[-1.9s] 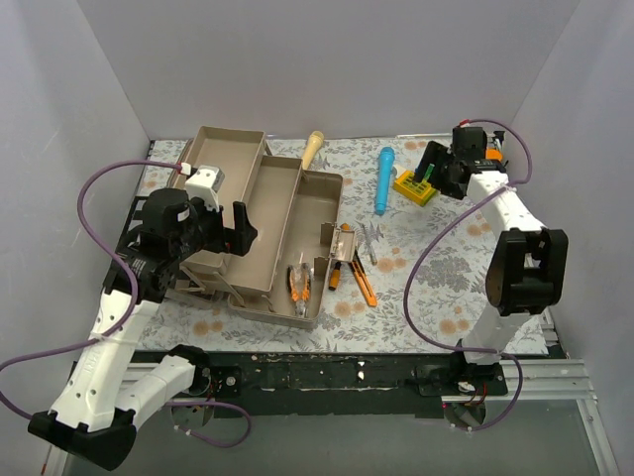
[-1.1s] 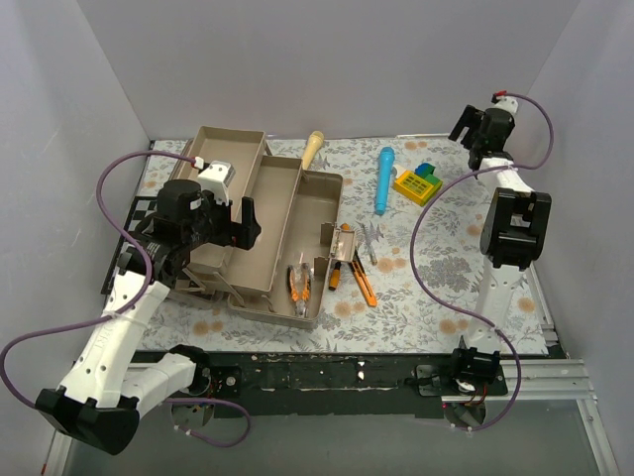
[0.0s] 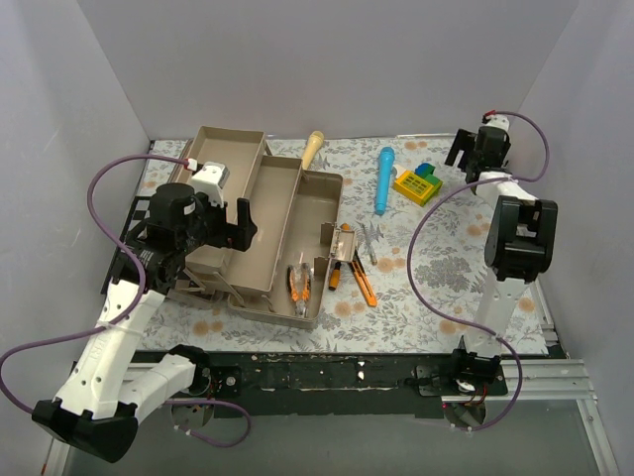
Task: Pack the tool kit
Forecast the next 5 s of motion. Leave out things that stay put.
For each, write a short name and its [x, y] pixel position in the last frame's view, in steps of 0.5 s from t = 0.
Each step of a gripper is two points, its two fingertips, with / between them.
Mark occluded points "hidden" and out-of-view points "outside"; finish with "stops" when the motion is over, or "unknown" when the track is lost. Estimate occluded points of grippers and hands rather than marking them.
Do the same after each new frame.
orange utility knife: [364, 282] [364, 282] [364, 282] [364, 282] [364, 282] [373, 279] [370, 256] [308, 230] [268, 230] [261, 236] [260, 239]
robot's left gripper: [219, 217]/[256, 227] [222, 214]/[259, 223] [218, 216]/[255, 225] [216, 219]/[253, 228] [214, 218]/[252, 226] [211, 216]/[250, 224] [204, 208]/[245, 214] [174, 208]/[219, 208] [167, 208]/[213, 207] [170, 209]/[215, 208] [180, 206]/[224, 206]
robot's right gripper: [454, 156]/[482, 163] [398, 153]/[428, 151] [391, 207]/[417, 212] [377, 275]/[403, 272] [362, 289]/[376, 285] [366, 293]/[372, 291] [392, 280]/[399, 279] [278, 244]/[284, 244] [261, 237]/[267, 239] [253, 237]/[269, 241] [338, 201]/[365, 203]

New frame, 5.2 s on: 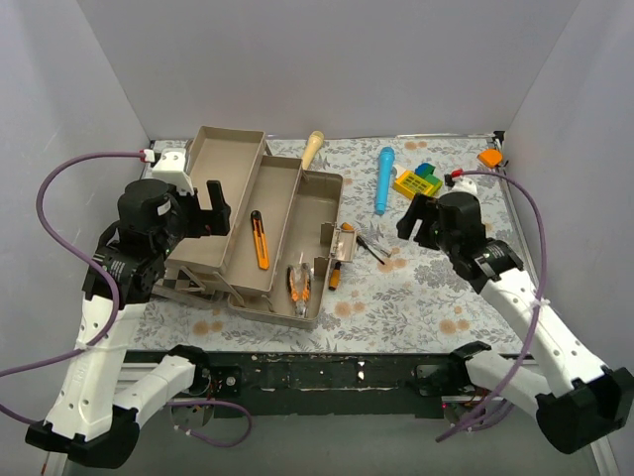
small clear tester screwdriver: [377, 245] [377, 245] [377, 245] [379, 245] hidden [368, 243] [309, 215] [238, 205] [233, 210] [215, 205] [202, 217]
orange-handled screwdriver: [363, 243] [363, 243] [363, 243] [363, 239] [364, 247] [367, 256] [367, 256] [367, 256] hidden [367, 256] [367, 256]
robot's left gripper: [185, 205]/[228, 206] [186, 208]/[229, 209] [186, 209]/[229, 210] [186, 209]/[229, 211] [186, 210]/[229, 212] [202, 208]/[242, 213] [212, 208]/[250, 213] [229, 217]/[253, 217] [237, 211]/[243, 210] [233, 189]/[237, 189] [204, 196]/[209, 196]
robot's right gripper: [398, 224]/[426, 231] [384, 261]/[407, 260] [378, 255]/[396, 252] [378, 252]/[386, 251] [373, 262]/[375, 262] [388, 258]/[390, 258] [297, 239]/[299, 239] [244, 233]/[246, 233] [236, 246]/[239, 245] [288, 230]/[305, 226] [382, 255]/[403, 256]

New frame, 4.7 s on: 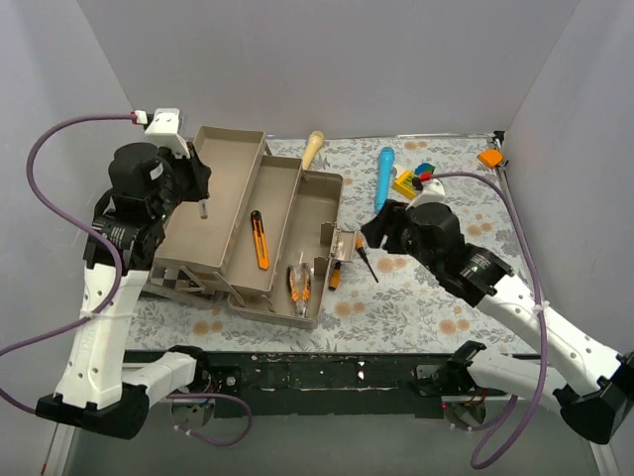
small clear tester screwdriver: [202, 199] [205, 226] [209, 230] [209, 230] [209, 230] hidden hidden hidden [211, 227] [213, 229] [209, 225]
orange-handled screwdriver: [367, 256] [367, 256] [366, 255] [367, 254] [348, 248] [309, 239] [301, 237] [269, 217] [214, 194] [206, 215] [209, 221]
robot's left gripper: [205, 169]/[209, 169] [199, 202]/[215, 203] [185, 192]/[227, 194] [199, 194]/[238, 196] [258, 210]/[283, 217] [298, 228]/[311, 231] [300, 231]/[314, 233] [291, 214]/[298, 216] [202, 175]/[211, 175] [194, 191]/[222, 195] [203, 184]/[241, 189]
robot's right gripper: [362, 227]/[383, 229] [375, 263]/[389, 262] [363, 261]/[371, 260] [370, 261]/[370, 261] [356, 247]/[356, 247] [309, 253]/[309, 253] [300, 250]/[300, 250] [309, 246]/[330, 237] [387, 253]/[408, 255] [373, 285]/[391, 287] [366, 282]/[383, 284]

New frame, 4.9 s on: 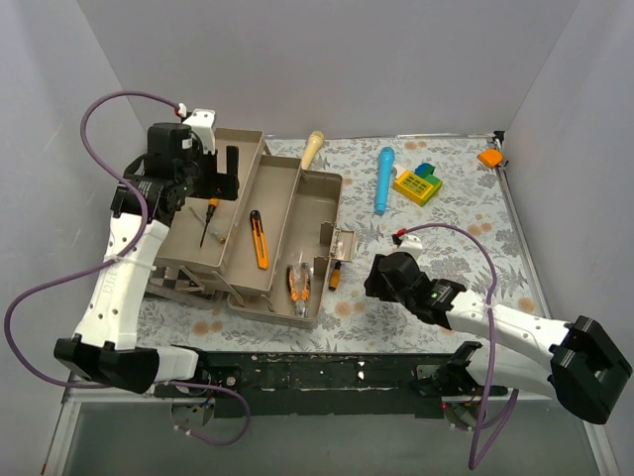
beige cantilever toolbox with translucent lid: [250, 228] [250, 228] [247, 224] [243, 217] [239, 213] [239, 213] [239, 213] [241, 213] [257, 220] stops
orange utility knife: [260, 239] [260, 239] [256, 233] [251, 225] [248, 220] [248, 220] [248, 220] [250, 220] [268, 228] stops
small clear tester screwdriver: [209, 225] [209, 225] hidden hidden hidden hidden hidden hidden [214, 206] hidden hidden
orange-handled screwdriver: [209, 221] [209, 221] hidden hidden hidden hidden hidden hidden hidden hidden [220, 197]
orange-handled screwdriver: [338, 264] [338, 264] [338, 264] [338, 264] hidden hidden hidden [369, 258] [375, 225] [336, 205] [308, 210]
orange-handled pliers: [299, 289] [299, 289] [295, 285] [290, 280] [288, 276] [288, 276] [288, 276] [290, 277] [305, 283] stops
robot's left gripper: [198, 179]/[238, 184] [227, 211]/[250, 215] [233, 208]/[236, 209] [227, 191]/[229, 191] [222, 189]/[224, 189] [224, 189]/[227, 189] [225, 188]/[228, 189] [229, 188]/[231, 188] [247, 190]/[258, 192] [238, 166]/[274, 173] [296, 217]/[319, 222]
robot's right gripper: [366, 282]/[383, 284] [366, 280]/[382, 282] [362, 282]/[378, 285] [338, 279]/[356, 282] [329, 279]/[348, 280] [331, 282]/[341, 283] [330, 280]/[340, 280] [360, 287]/[366, 287] [375, 255]/[382, 256] [324, 233]/[331, 231] [313, 240]/[320, 237]

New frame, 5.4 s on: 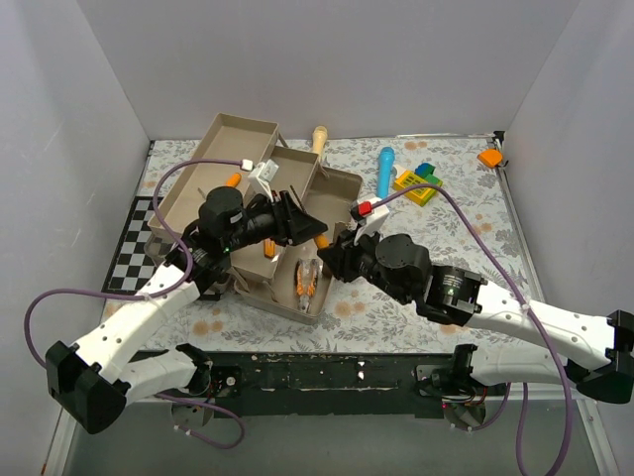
orange utility knife: [268, 228] [268, 228] [268, 228] [268, 228] [268, 228] [268, 228] [268, 228] [270, 228] [275, 230] [282, 231] [291, 233]
orange-handled screwdriver: [310, 221] [315, 222] [228, 176] [206, 191] [213, 197] [216, 199] hidden hidden hidden hidden hidden
orange-handled pliers: [306, 284] [306, 284] [306, 284] [306, 284] [306, 284] [306, 284] [306, 284] [308, 284] [313, 284] [319, 283] [319, 283]
robot's left gripper: [319, 224]/[327, 225] [325, 224]/[329, 224] [236, 140]/[242, 141] [205, 187]/[211, 188] [190, 183]/[229, 191] [236, 187]/[269, 197] [236, 201]/[268, 209] [233, 209]/[259, 215] [242, 216]/[251, 218] [259, 221]/[267, 223] [282, 224]/[289, 226]
robot's right gripper: [319, 249]/[326, 246] [330, 255]/[345, 248] [378, 253]/[404, 248] [392, 260]/[418, 258] [383, 265]/[408, 261] [375, 256]/[400, 257] [362, 265]/[384, 266] [359, 271]/[376, 272] [335, 278]/[347, 279] [333, 282]/[343, 283] [333, 283]/[342, 284]

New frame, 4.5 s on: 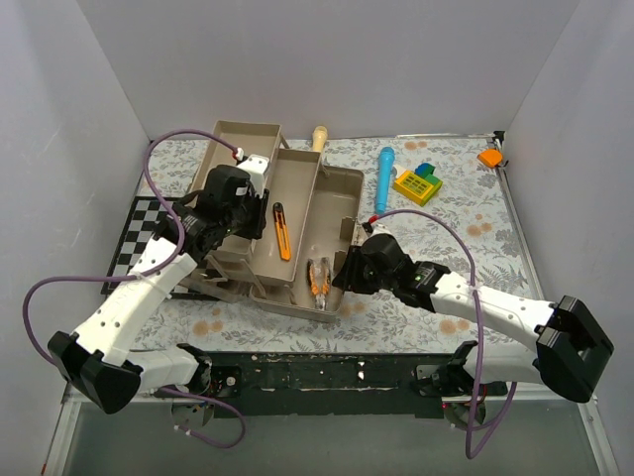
beige cantilever toolbox with translucent lid: [268, 222] [268, 220] [268, 217] [279, 215] [303, 220] [336, 231] [345, 235] [345, 235] [339, 236] [306, 243] [301, 244]
orange utility knife: [281, 231] [290, 233] [299, 235] [306, 237] hidden hidden hidden hidden hidden hidden hidden
orange-handled screwdriver: hidden hidden hidden hidden hidden hidden hidden [351, 243] [345, 245] [312, 254] [303, 255]
orange-handled screwdriver: hidden hidden [271, 204] [283, 210] [290, 213] hidden hidden [353, 255] [347, 254] [303, 258] [296, 259]
robot's left gripper: [258, 221]/[266, 223] [281, 224]/[288, 226] [296, 230]/[304, 232] [311, 235]/[324, 239] [340, 243]/[370, 259] [423, 239]/[453, 274] [368, 194]/[402, 219] [302, 191]/[336, 200] [299, 199]/[331, 207] [284, 195]/[318, 208] [264, 184]/[299, 195]
robot's right gripper: [333, 282]/[343, 283] [333, 283]/[342, 284] [334, 281]/[343, 282] [351, 268]/[364, 271] [395, 264]/[410, 269] [449, 256]/[466, 264] [435, 253]/[460, 258] [376, 243]/[402, 242] [361, 230]/[379, 231] [311, 261]/[326, 258] [366, 224]/[386, 226]

